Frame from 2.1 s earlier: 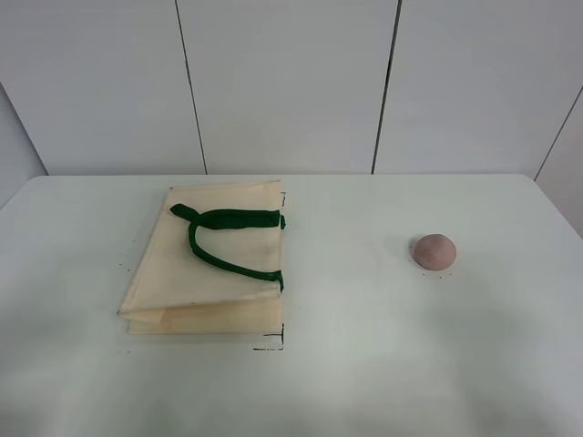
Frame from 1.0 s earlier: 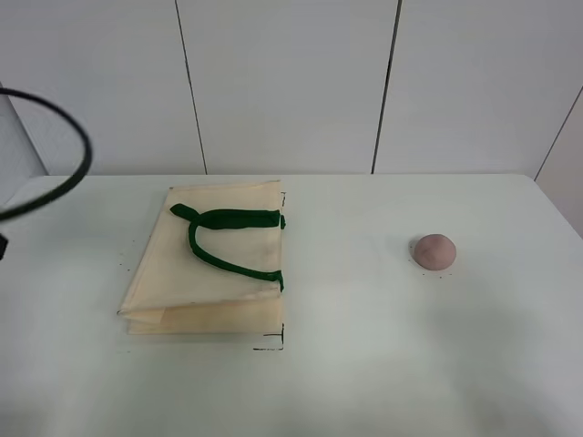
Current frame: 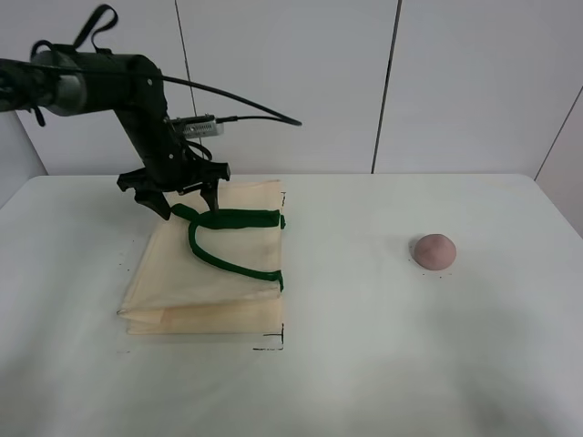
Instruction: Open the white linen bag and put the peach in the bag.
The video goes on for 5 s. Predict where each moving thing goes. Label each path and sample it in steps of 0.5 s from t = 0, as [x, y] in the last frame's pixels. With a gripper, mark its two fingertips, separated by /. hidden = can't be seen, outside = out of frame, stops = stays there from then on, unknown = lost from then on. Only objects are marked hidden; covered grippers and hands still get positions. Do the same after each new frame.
linen bag with green handles: [212, 259] [212, 259] [212, 259] [211, 248] [209, 234] [211, 226] [218, 223] [225, 221] stops
pink peach: [435, 252] [435, 252] [435, 252] [435, 252] [435, 252] [435, 252] [435, 252] [435, 252] [436, 252] [427, 223] [397, 142]
left gripper: [167, 219]/[215, 214] [174, 246]/[220, 243] [189, 252]/[204, 252] [182, 182]/[191, 183] [171, 99]/[179, 100] [164, 52]/[172, 53] [164, 50]/[172, 51] stops
right gripper: outside outside outside outside outside outside outside outside [424, 255]/[465, 249] [419, 226]/[444, 219] [392, 145]/[416, 135]

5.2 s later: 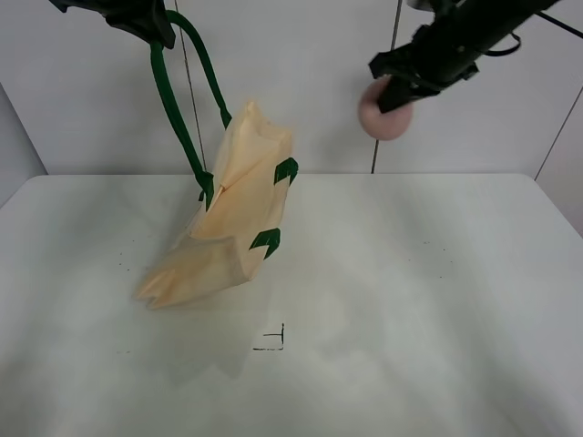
linen bag with green handles: [229, 219] [229, 219] [230, 222] [232, 222] [232, 220] [232, 220] [232, 220] [232, 220] [232, 220] [240, 235] [240, 248]
pink peach: [385, 109] [264, 175] [232, 211] [218, 227] [218, 227] [218, 227] [218, 227] [218, 227] [218, 227] [224, 236] hidden
left gripper: [165, 47]/[172, 48] [165, 47]/[172, 48] [165, 48]/[173, 49] [165, 48]/[173, 49] [165, 47]/[172, 48] [165, 47]/[172, 48] [165, 47]/[172, 48] [165, 48]/[172, 49] [165, 48]/[172, 49] [175, 85]/[185, 86] [213, 180]/[232, 177]
right gripper: [382, 112]/[404, 102] [259, 176]/[285, 171] [240, 204]/[283, 193] [271, 194]/[322, 178] [376, 167]/[430, 159] [434, 157]/[491, 155] [467, 193]/[535, 189] [533, 297]/[574, 295] outside outside outside

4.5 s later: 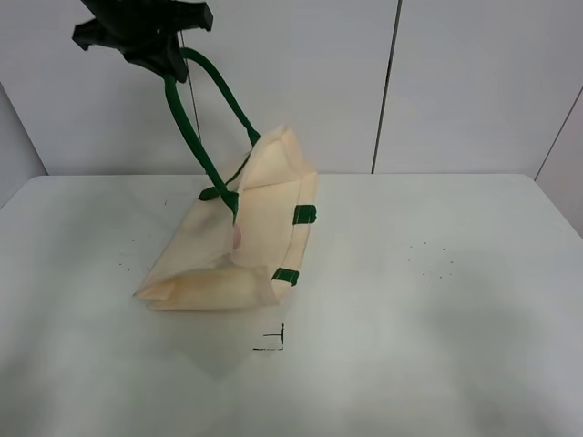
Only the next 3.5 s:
linen bag with green handles: [240, 234] [240, 248] stops
left gripper: [174, 81]/[183, 82] [211, 176]/[230, 173] [177, 192]/[212, 194] [103, 197]/[145, 195] [43, 228]/[74, 224] [0, 258]/[18, 253] outside outside

